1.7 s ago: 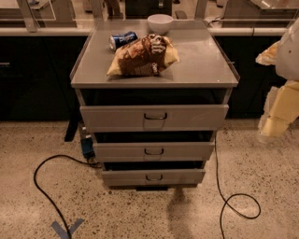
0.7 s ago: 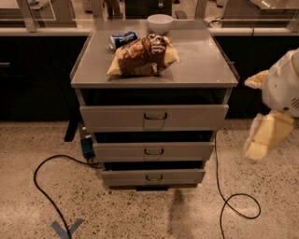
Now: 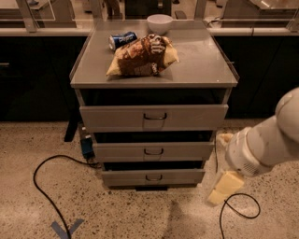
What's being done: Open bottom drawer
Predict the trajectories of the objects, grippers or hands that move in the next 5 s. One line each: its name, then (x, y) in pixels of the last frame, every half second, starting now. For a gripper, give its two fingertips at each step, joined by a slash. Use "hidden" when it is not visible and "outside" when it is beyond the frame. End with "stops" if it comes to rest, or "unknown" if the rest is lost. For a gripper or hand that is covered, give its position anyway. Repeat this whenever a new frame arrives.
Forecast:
white robot gripper with yellow fingers: (210, 203)/(218, 137) (203, 209)/(214, 146) (196, 215)/(209, 155) (186, 224)/(203, 173) (172, 237)/(192, 208) (163, 237)/(187, 213) (160, 237)/(185, 214) (156, 237)/(183, 211) (153, 232)/(180, 199) (156, 223)/(180, 192) (160, 212)/(182, 183)

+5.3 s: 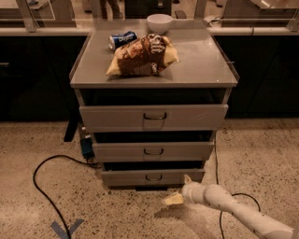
white robot gripper with yellow fingers: (164, 203)/(185, 176) (161, 201)/(182, 174) (155, 193)/(174, 166) (151, 187)/(169, 161) (151, 187)/(168, 161) (147, 190)/(165, 163) (137, 196)/(156, 169) (136, 195)/(155, 168) (137, 194)/(157, 167) (139, 192)/(160, 167) (141, 189)/(162, 165)

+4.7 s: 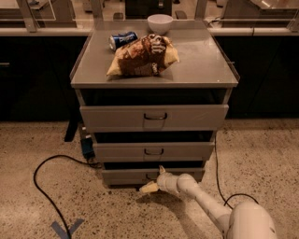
white robot gripper with yellow fingers: (140, 190)/(161, 166) (142, 188)/(162, 164) (142, 186)/(163, 162) (143, 185)/(162, 162) (143, 185)/(162, 162) (143, 184)/(163, 162) (143, 185)/(163, 162) (144, 186)/(163, 163) (146, 188)/(164, 165) (148, 194)/(165, 171) (150, 200)/(166, 176)

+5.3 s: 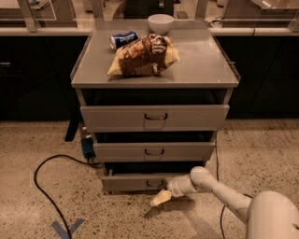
gray drawer with black handle: (154, 179) (154, 179) (154, 179) (154, 179) (154, 179) (154, 181) (154, 185) (154, 187) (155, 191) (155, 193) (155, 195)
white robot gripper with yellow fingers: (151, 204)/(167, 180) (149, 206)/(164, 180) (147, 202)/(163, 175) (146, 199)/(162, 172) (146, 197)/(162, 171) (148, 199)/(163, 174) (151, 202)/(166, 179) (149, 209)/(164, 186) (149, 220)/(164, 196) (149, 221)/(164, 197) (148, 225)/(161, 200)

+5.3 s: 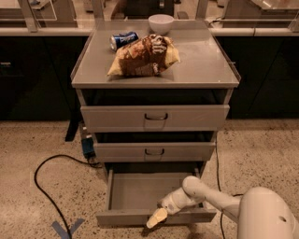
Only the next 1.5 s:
white robot gripper with yellow fingers: (148, 227)/(160, 203) (148, 235)/(162, 208) (148, 237)/(162, 210) (148, 237)/(162, 211)

